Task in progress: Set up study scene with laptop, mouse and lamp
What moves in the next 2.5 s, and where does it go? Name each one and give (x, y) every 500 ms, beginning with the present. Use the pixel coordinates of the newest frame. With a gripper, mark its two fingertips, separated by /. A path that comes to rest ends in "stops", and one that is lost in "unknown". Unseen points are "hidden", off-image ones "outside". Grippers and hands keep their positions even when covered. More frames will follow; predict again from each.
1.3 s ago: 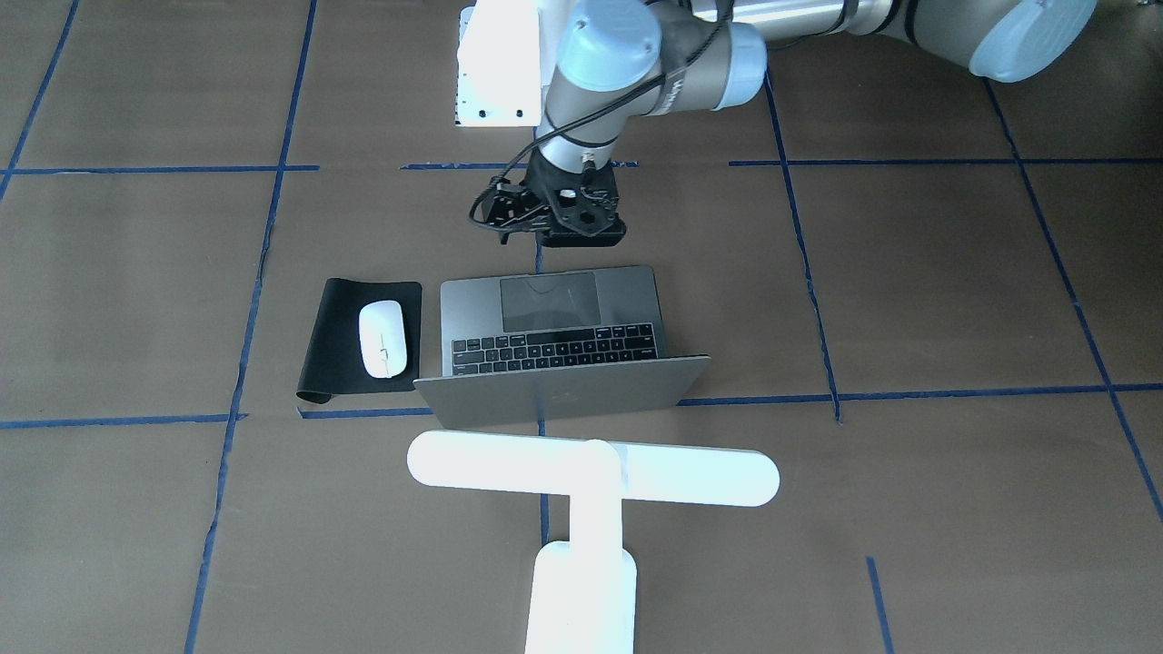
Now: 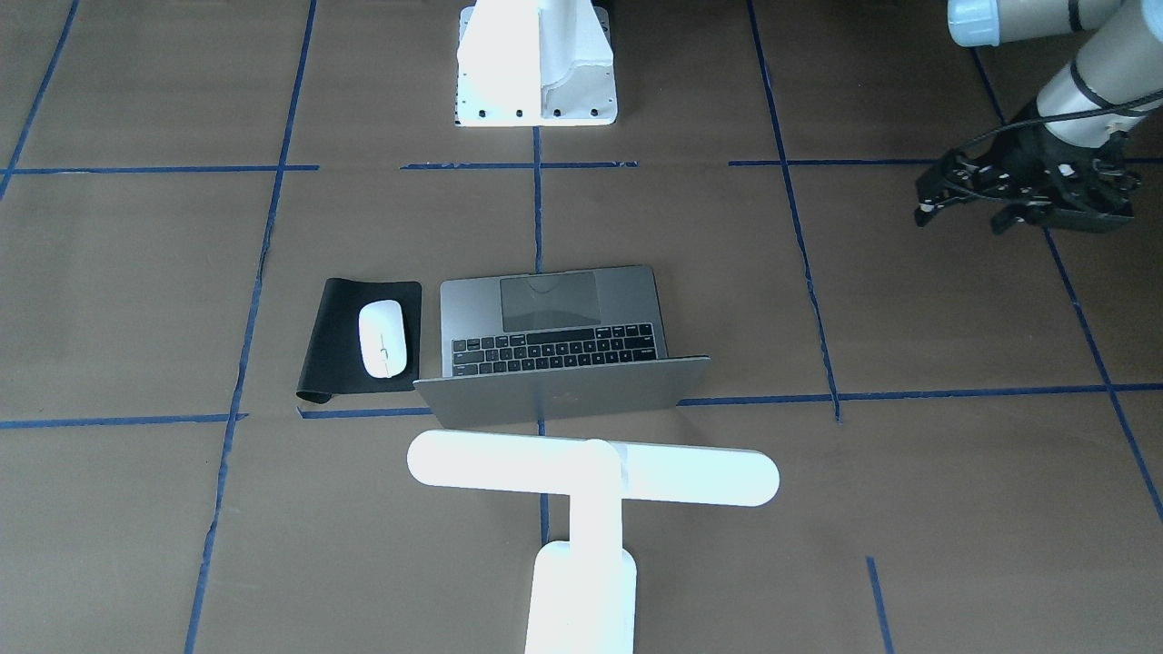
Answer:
robot's left gripper: (990, 231)/(919, 223) (1141, 248)/(1067, 240) outside outside outside outside

